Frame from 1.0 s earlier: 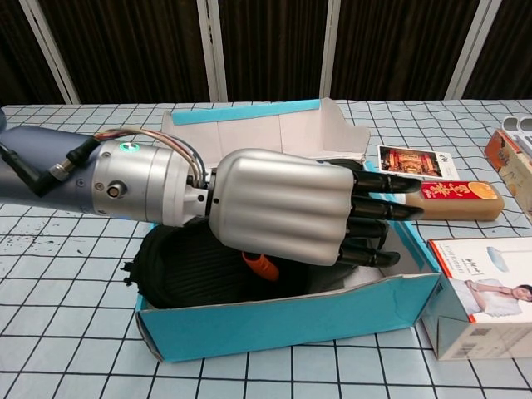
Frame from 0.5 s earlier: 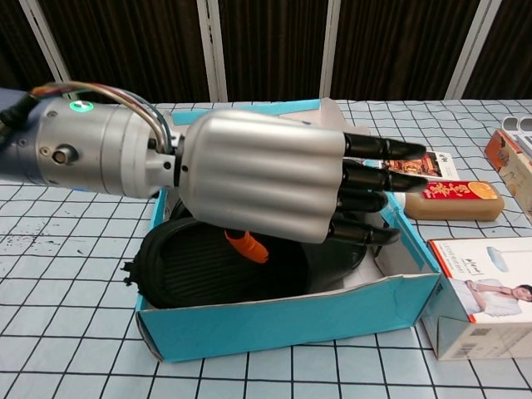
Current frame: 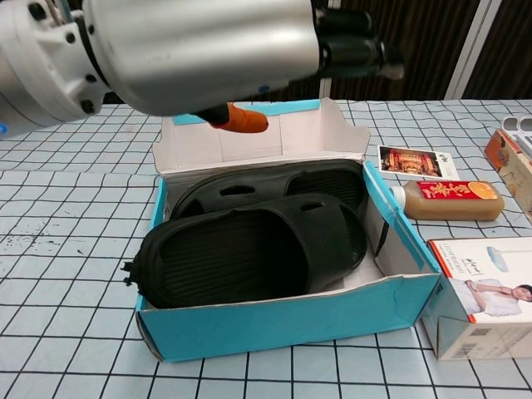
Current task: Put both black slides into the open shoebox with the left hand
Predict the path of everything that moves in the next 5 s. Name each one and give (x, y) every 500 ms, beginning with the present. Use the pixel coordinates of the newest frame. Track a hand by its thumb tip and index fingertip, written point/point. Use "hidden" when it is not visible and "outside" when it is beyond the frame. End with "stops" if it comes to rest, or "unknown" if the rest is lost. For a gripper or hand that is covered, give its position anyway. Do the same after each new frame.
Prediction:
black slide sandal: (249, 252) (249, 252) (249, 252) (249, 252) (251, 260) (259, 265) (264, 266) stops
left robot hand: (265, 125)/(401, 72) (246, 128)/(306, 29) (243, 183)/(277, 126) (259, 214)/(286, 172) (260, 242)/(288, 203) (250, 253)/(280, 221) (249, 245)/(287, 203) (220, 211)/(277, 131) (165, 187)/(232, 86) outside outside

